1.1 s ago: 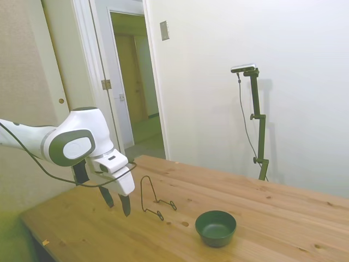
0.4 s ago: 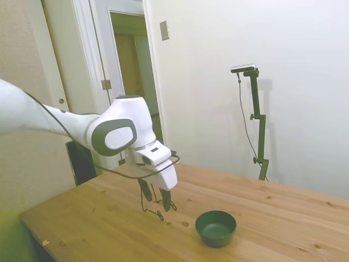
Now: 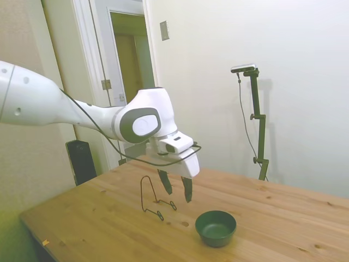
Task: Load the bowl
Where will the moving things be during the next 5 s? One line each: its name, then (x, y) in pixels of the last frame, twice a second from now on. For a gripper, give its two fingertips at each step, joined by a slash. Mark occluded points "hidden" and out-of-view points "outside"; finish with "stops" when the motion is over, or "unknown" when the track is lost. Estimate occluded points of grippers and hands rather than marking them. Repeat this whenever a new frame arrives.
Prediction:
green bowl: (216, 228) (216, 228) (216, 228) (216, 228) (216, 228) (215, 228) (213, 226) (208, 223) (198, 214) (182, 202) (165, 190)
robot gripper: (170, 194)/(188, 202) (189, 203)/(208, 211) (194, 213)/(211, 221) (192, 219)/(209, 226) (194, 220)/(210, 226) (196, 220)/(206, 225) (197, 220)/(202, 222) (195, 216)/(196, 217) (185, 207)/(187, 208) (169, 193)/(171, 194) (153, 179)/(155, 180)

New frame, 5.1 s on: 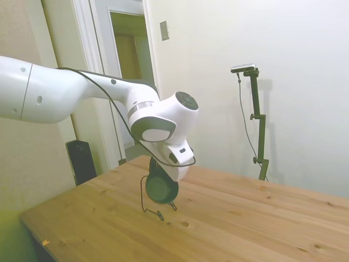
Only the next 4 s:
green bowl: (162, 187) (158, 189) (156, 191) (157, 191) (156, 193) (156, 194) stops
robot gripper: (150, 176)/(152, 177) (147, 177)/(148, 178) (145, 179)/(147, 180) (146, 179)/(148, 180) (146, 180)/(148, 182) (146, 179)/(149, 183) (146, 177)/(150, 183) (145, 174)/(152, 182) (145, 166)/(153, 176)

